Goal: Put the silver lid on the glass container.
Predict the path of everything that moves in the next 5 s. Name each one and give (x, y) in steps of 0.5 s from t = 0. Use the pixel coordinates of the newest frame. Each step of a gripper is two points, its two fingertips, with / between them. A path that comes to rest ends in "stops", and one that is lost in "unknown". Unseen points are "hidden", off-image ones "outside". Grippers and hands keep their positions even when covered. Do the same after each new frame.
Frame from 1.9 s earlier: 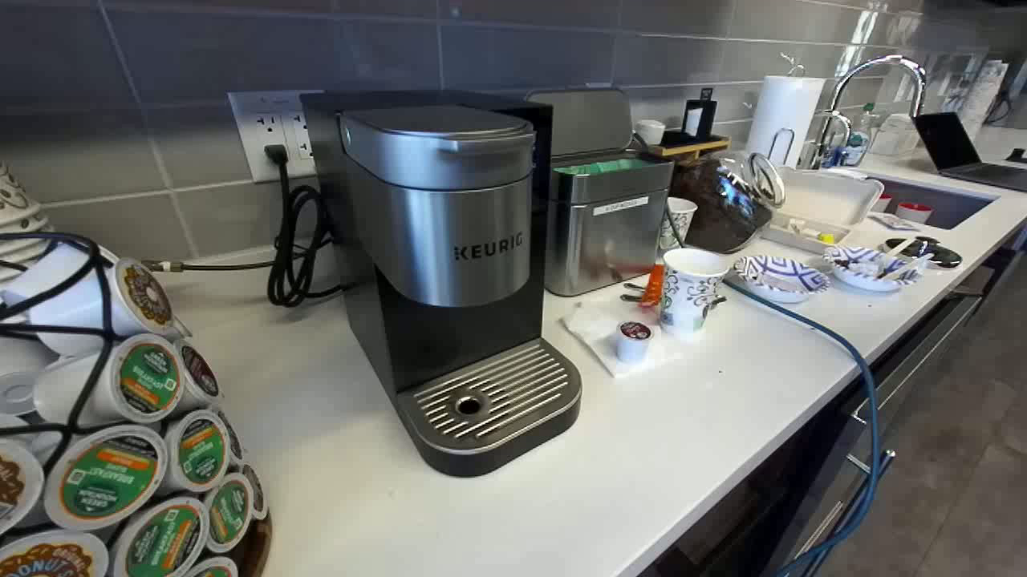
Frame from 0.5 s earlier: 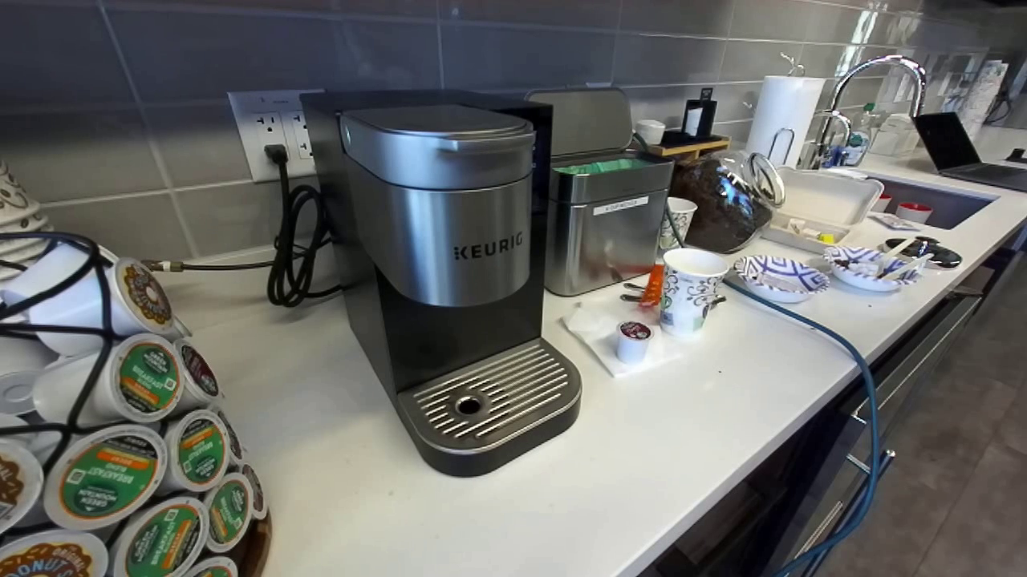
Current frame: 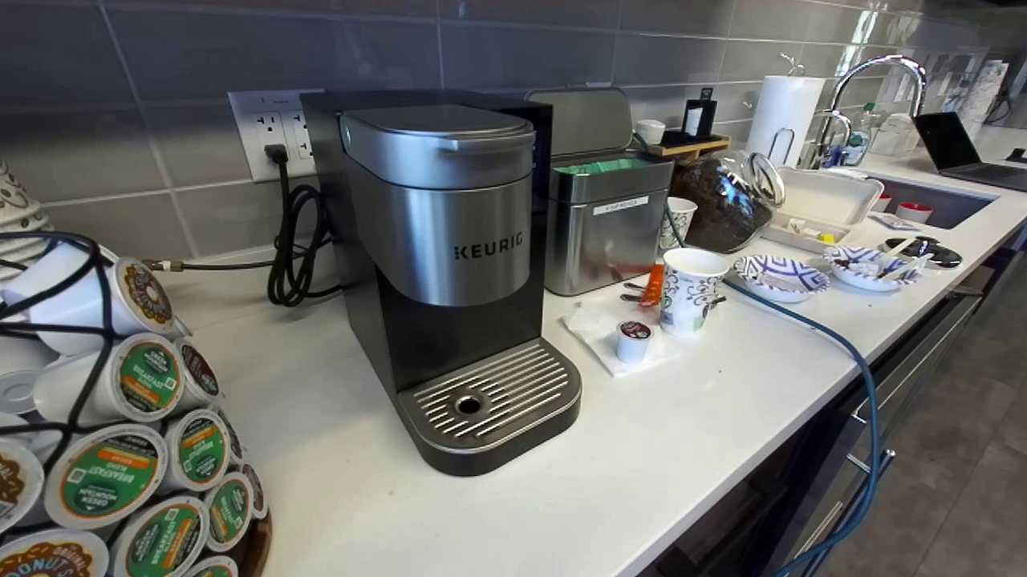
gripper: outside outside/(1015, 139) outside/(986, 145) outside/(986, 149) (1004, 193)/(957, 193) (998, 188)/(955, 191) (1014, 193)/(993, 201) (1007, 212)/(992, 216) (943, 226)/(929, 232) (936, 230)/(917, 236) (944, 236)/(921, 241)

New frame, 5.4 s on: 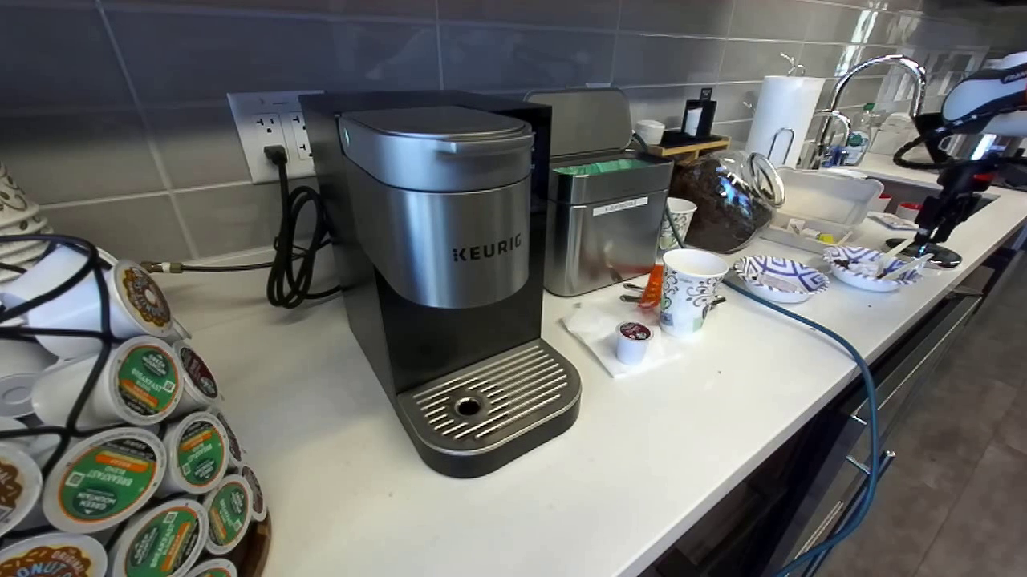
silver lid: (923, 252) (924, 250) (942, 229) (946, 207) (949, 184) (946, 179) (928, 166) (871, 139) (847, 148) (828, 156) (813, 161)
gripper: (940, 240)/(920, 245) (934, 244)/(922, 247) (955, 219)/(943, 222) (971, 179)/(967, 180) (956, 174)/(964, 176) (971, 177)/(984, 179) (935, 160)/(947, 162) (883, 134)/(889, 140) (858, 146)/(860, 155) (830, 150)/(830, 156) (797, 156)/(794, 160)

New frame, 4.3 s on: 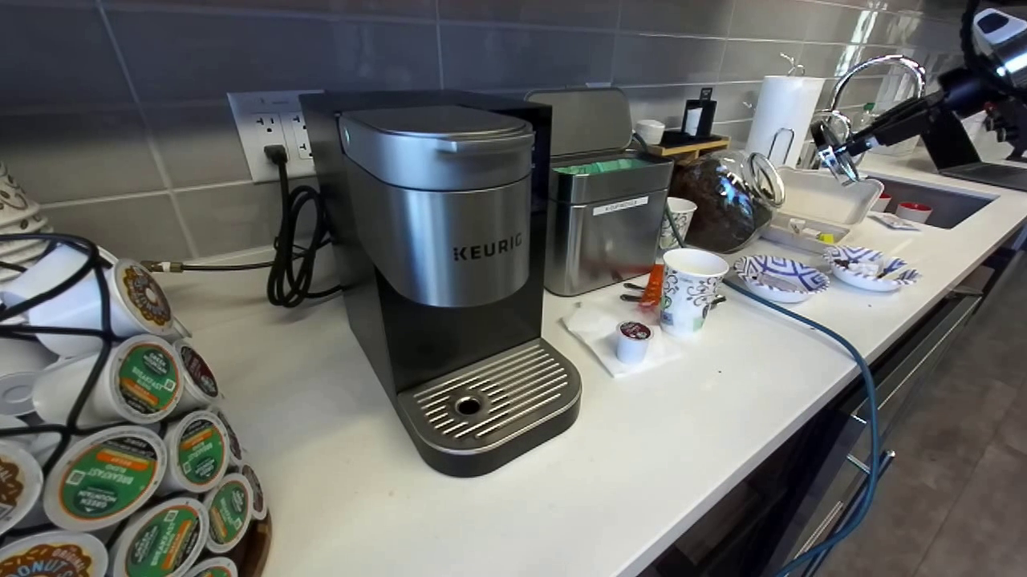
silver lid: (833, 154) (818, 159) (803, 164) (790, 169) (786, 173) (778, 175) (770, 176) (770, 180) (768, 180) stops
gripper: (847, 147)/(848, 154) (803, 155)/(800, 159) (802, 162)/(798, 166) (805, 163)/(802, 167) (800, 168)/(796, 171) (792, 171)/(788, 174) (784, 171)/(779, 175) (784, 176)/(779, 181) (782, 174)/(776, 180) stops

